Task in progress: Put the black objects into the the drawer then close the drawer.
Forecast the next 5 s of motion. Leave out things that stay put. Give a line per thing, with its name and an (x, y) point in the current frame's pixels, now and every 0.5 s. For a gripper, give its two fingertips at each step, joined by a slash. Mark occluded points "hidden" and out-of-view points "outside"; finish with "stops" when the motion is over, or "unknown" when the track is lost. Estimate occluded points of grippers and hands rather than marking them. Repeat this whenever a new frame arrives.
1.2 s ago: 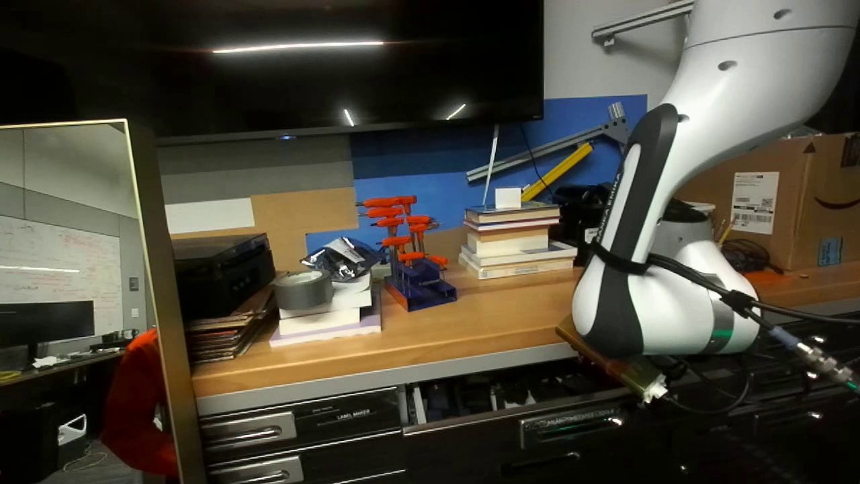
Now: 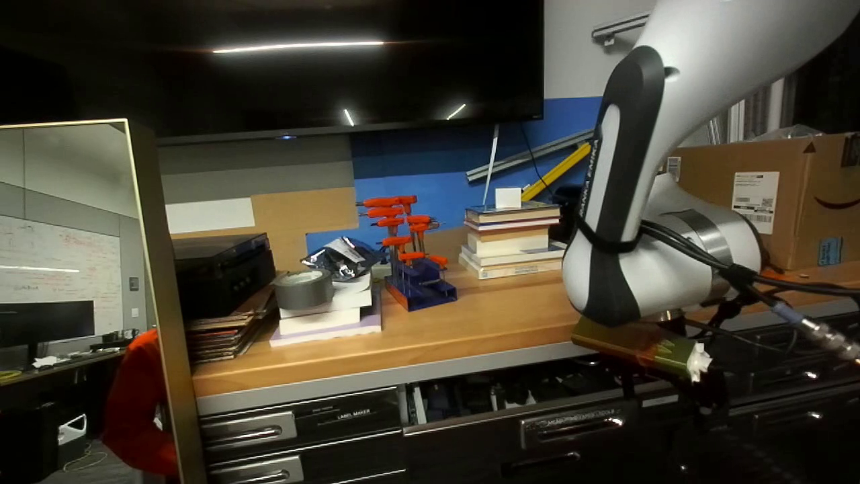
black drawer with metal handle: (537, 421) (537, 421) (537, 421) (537, 420) (537, 413) (536, 398) (535, 391) stops
gripper: (695, 419)/(631, 396) (720, 431)/(647, 420) (748, 472)/(667, 467) outside outside/(601, 470) (603, 470)/(559, 441) (571, 458)/(532, 429) (584, 446)/(538, 425) (612, 393)/(554, 385) (676, 311)/(607, 315) (760, 227)/(698, 235)

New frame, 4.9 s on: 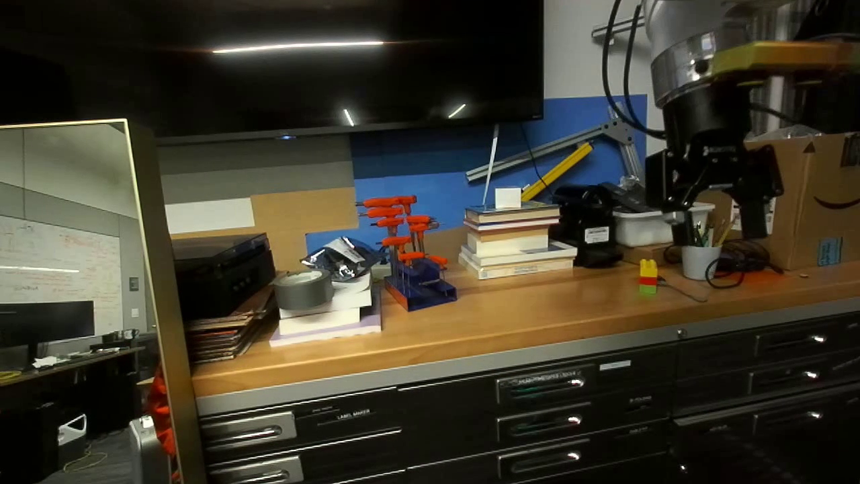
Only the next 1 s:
gripper: (755, 236)/(691, 244) (762, 183)/(715, 188) (763, 170)/(723, 174)

